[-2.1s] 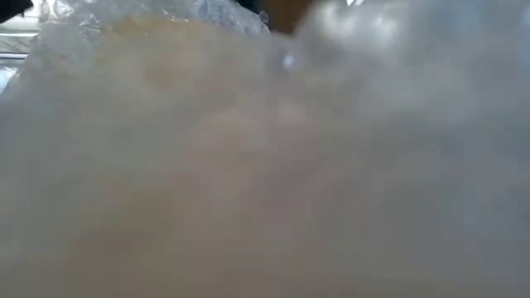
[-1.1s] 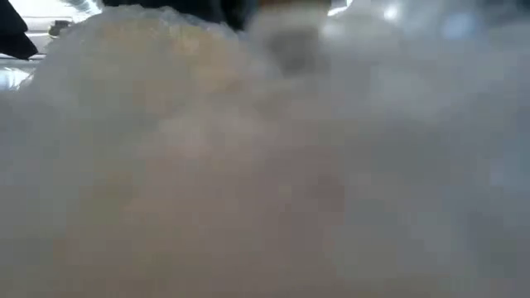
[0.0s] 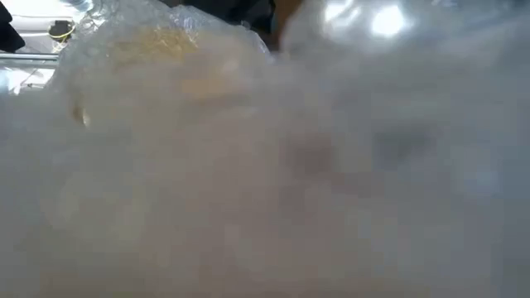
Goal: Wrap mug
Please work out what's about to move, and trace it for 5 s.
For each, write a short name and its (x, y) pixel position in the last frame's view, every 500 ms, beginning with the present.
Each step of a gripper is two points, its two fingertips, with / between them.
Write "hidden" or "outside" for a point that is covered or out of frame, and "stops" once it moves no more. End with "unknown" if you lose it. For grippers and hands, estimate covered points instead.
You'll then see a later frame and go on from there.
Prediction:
bubble wrap sheet: (272, 157) (272, 157) (277, 162) (274, 158) (270, 153) (270, 153) (267, 151) stops

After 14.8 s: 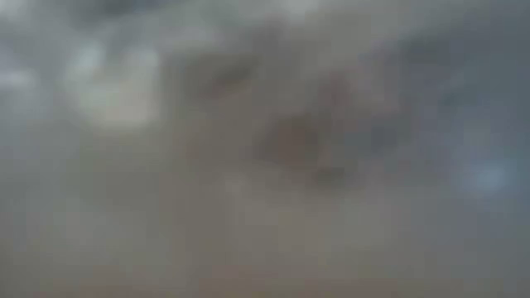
bubble wrap sheet: (265, 149) (265, 149) (265, 149) (265, 149) (265, 149) (269, 154) (290, 188) (295, 231) (274, 237) (265, 236) (259, 225)
red and white mug: hidden hidden hidden hidden hidden hidden (140, 130) (142, 131) (145, 133) (151, 134) (155, 135)
right gripper: outside outside outside outside outside outside (110, 119)/(123, 136) (125, 124)/(138, 140) (151, 125)/(163, 139) (185, 120)/(193, 133) (207, 129)/(218, 137)

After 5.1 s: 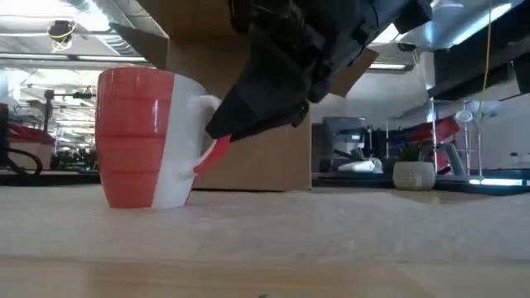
bubble wrap sheet: (257, 223) (247, 219) (240, 218) (240, 218) (240, 218) (240, 218) (240, 218) (240, 218) (243, 217) (267, 230) (294, 189)
red and white mug: (155, 135) (157, 136) (160, 136) (160, 136) (160, 136) (160, 136) (160, 136) (160, 136) (162, 136) (243, 135) (245, 134)
left gripper: outside outside outside outside outside outside (25, 142)/(32, 136) (27, 145)/(34, 138) (27, 146)/(35, 139) (25, 132)/(32, 125) (26, 127)/(33, 121)
right gripper: (209, 132)/(222, 140) (217, 134)/(230, 139) (248, 142)/(258, 148) (376, 193)/(385, 188) (475, 179)/(489, 176) outside (431, 156)/(421, 149) (435, 195)/(424, 156) (475, 213)/(441, 154) outside outside

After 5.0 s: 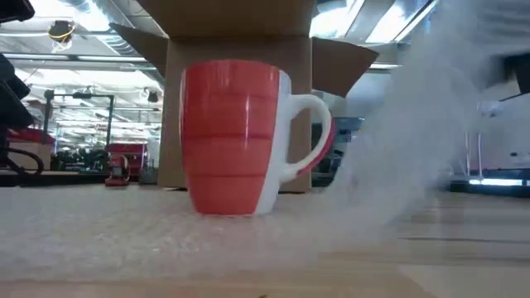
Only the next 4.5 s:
bubble wrap sheet: (294, 189) (260, 173) (225, 157) (222, 155) (219, 152) (214, 151) (208, 151) (201, 151) (198, 151) (187, 158)
red and white mug: (245, 134) (245, 134) (245, 134) (244, 134) (244, 134) (241, 134) (235, 133) (229, 133) (227, 132) (214, 130)
left gripper: (26, 127)/(33, 121) (26, 123)/(33, 116) (25, 118)/(32, 112) (29, 123)/(37, 116) (34, 128)/(41, 121) (35, 132)/(43, 124) (32, 134)/(40, 127) (29, 136)/(37, 129) (80, 133)/(86, 125) (126, 147)/(132, 135)

